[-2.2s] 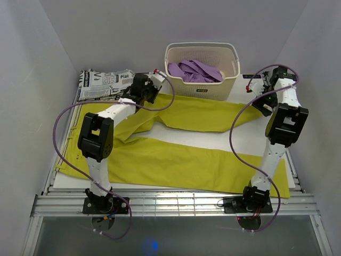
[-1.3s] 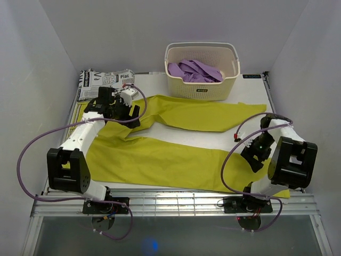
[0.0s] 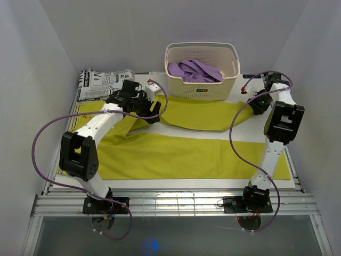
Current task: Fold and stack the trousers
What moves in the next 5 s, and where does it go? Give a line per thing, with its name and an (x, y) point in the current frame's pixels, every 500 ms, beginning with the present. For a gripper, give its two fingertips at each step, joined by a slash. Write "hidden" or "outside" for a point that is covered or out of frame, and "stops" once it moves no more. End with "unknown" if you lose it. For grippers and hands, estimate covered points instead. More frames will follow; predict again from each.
yellow trousers: (163, 139) (163, 138) (160, 141) (157, 141) (157, 141) (157, 141) (157, 141) (167, 138) (173, 140) stops
robot's left gripper: (151, 112)/(160, 120) (155, 106)/(161, 117) (157, 105)/(164, 116) (140, 103)/(150, 108) (136, 103)/(146, 107) (136, 105)/(146, 109) (130, 106)/(141, 108) (118, 106)/(130, 108) (106, 115)/(118, 116) (98, 120)/(111, 120) (93, 143)/(106, 143)
robot's right gripper: (255, 114)/(257, 111) (259, 105)/(259, 105) (238, 118)/(238, 118) (190, 126)/(190, 111) (200, 109)/(207, 100) (194, 115)/(203, 109) (195, 114)/(196, 113) (227, 95)/(227, 95) (283, 106)/(283, 106) (270, 121)/(283, 115) (256, 164)/(264, 158)

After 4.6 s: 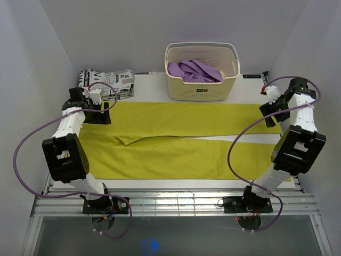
yellow trousers: (172, 141) (172, 141) (172, 142) (171, 142) (171, 144) (170, 152) stops
robot's left gripper: (98, 121)/(111, 122) (91, 148)/(104, 148) (78, 159)/(91, 158) (85, 113)/(96, 116) (98, 123)/(107, 124) (92, 135)/(102, 137) (77, 95)/(90, 100) (78, 97)/(88, 97) (70, 92)/(82, 94) (72, 98)/(81, 103) (81, 111)/(88, 118)
robot's right gripper: (268, 126)/(280, 119) (258, 165)/(266, 159) (263, 165)/(271, 158) (260, 109)/(266, 106) (246, 123)/(249, 121) (251, 142)/(254, 138) (262, 106)/(270, 96) (256, 117)/(263, 109) (257, 118)/(257, 117) (259, 118)/(259, 118) (261, 116)/(261, 116)

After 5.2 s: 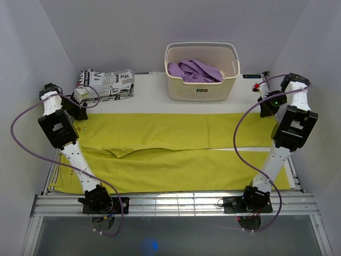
yellow trousers: (169, 153) (170, 151) (166, 150) (165, 166) (167, 159) (168, 150) (167, 151) (167, 153) (167, 151) stops
robot's left gripper: (82, 111)/(88, 118) (87, 115)/(87, 115) (67, 106)/(67, 106) (78, 169)/(78, 169) (85, 157)/(85, 157) (75, 123)/(75, 123) (68, 146)/(68, 146) (77, 160)/(77, 160) (77, 154)/(77, 154) (67, 152)/(79, 157) (75, 138)/(88, 146)
robot's right gripper: (261, 116)/(261, 116) (264, 110)/(264, 110) (275, 124)/(275, 124) (268, 177)/(268, 177) (273, 160)/(273, 160) (274, 133)/(274, 133) (276, 163)/(276, 162) (274, 166)/(274, 166) (276, 158)/(276, 158) (288, 144)/(297, 136) (276, 149)/(280, 148)

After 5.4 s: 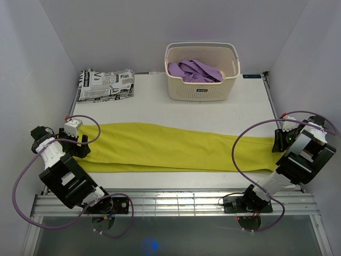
yellow trousers: (167, 150) (167, 150) (167, 150) (167, 149) (168, 147) (170, 146) (177, 142) stops
robot's left gripper: (75, 145)/(90, 150) (74, 151)/(89, 153) (74, 151)/(88, 153) (73, 151)/(88, 154) (73, 145)/(87, 148) (81, 158)/(93, 159) (98, 146)/(108, 145) (80, 143)/(90, 135) (81, 151)/(89, 140) (84, 153)/(91, 142) (84, 152)/(91, 141)
robot's right gripper: (273, 151)/(279, 151) (273, 151)/(279, 151) (277, 148)/(277, 148) (278, 143)/(278, 143) (281, 138)/(285, 137) (235, 126)/(245, 117) (200, 126)/(204, 120) (151, 134)/(154, 124) (113, 141)/(117, 132) (109, 150)/(111, 141) (107, 151)/(111, 139)

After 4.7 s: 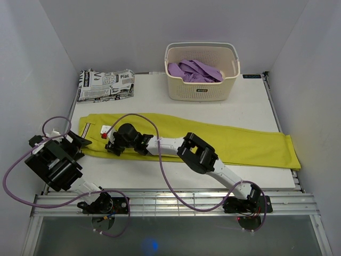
robot's left gripper: (84, 153)/(91, 142) (84, 150)/(90, 138) (82, 146)/(88, 135) (86, 150)/(89, 137) (85, 149)/(89, 136) (85, 149)/(89, 136) (86, 149)/(88, 136) (85, 149)/(89, 136) (69, 140)/(78, 129) (86, 135)/(94, 133) (91, 132)/(95, 137)
robot's right gripper: (108, 150)/(110, 141) (107, 150)/(110, 138) (106, 149)/(109, 138) (104, 148)/(107, 136) (101, 148)/(103, 139) (102, 144)/(102, 144) (100, 142)/(100, 142) (100, 147)/(100, 147) (109, 156)/(111, 147) (141, 145)/(142, 135) (149, 154)/(151, 148)

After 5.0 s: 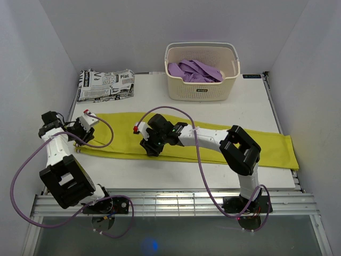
robot's left gripper: (90, 132)/(94, 137) (106, 140)/(108, 149) (108, 143)/(110, 152) (110, 147)/(110, 147) (110, 145)/(110, 145) (109, 143)/(109, 143) (108, 145)/(108, 145) (112, 159)/(112, 159) (114, 156)/(114, 156) (104, 147)/(104, 147) (104, 159)/(104, 159)
robot's right gripper: (148, 155)/(150, 149) (155, 155)/(160, 143) (153, 155)/(159, 141) (150, 154)/(156, 140) (136, 156)/(142, 141) (131, 149)/(139, 136) (133, 151)/(141, 137) (137, 150)/(143, 140) (141, 150)/(141, 150) (135, 152)/(135, 152) (135, 155)/(135, 155)

